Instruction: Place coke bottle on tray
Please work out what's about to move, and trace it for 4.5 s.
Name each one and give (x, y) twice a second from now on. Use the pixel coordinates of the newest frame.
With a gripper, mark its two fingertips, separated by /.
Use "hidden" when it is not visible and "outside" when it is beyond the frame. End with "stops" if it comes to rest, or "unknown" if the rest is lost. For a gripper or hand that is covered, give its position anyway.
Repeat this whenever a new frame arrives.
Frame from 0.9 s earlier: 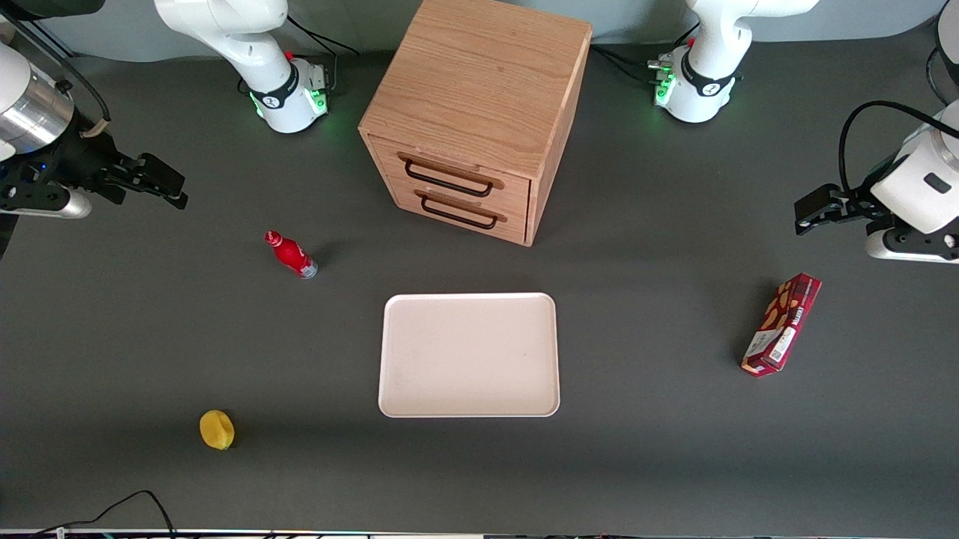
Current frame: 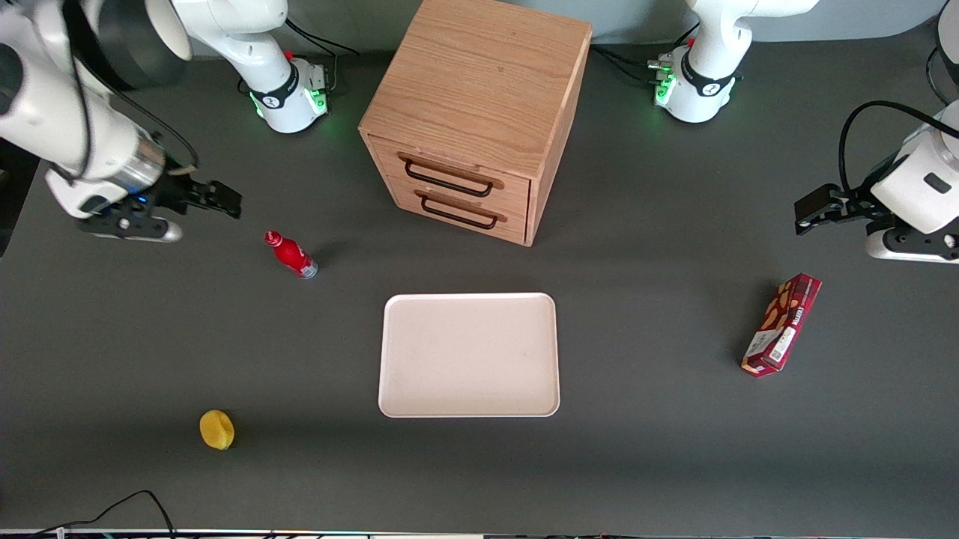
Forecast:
red coke bottle: (292, 256) (292, 256) (292, 256) (289, 249) (260, 252) (323, 322) (361, 353) (396, 382) stops
left gripper: (240, 196)/(238, 214) (298, 229)/(294, 245) (295, 226)/(291, 243) (289, 218)/(284, 234) (252, 209)/(248, 232) (321, 303)/(312, 315) (364, 341)/(358, 351) (404, 374)/(399, 383) (372, 325)/(366, 338) (217, 150)/(216, 178)

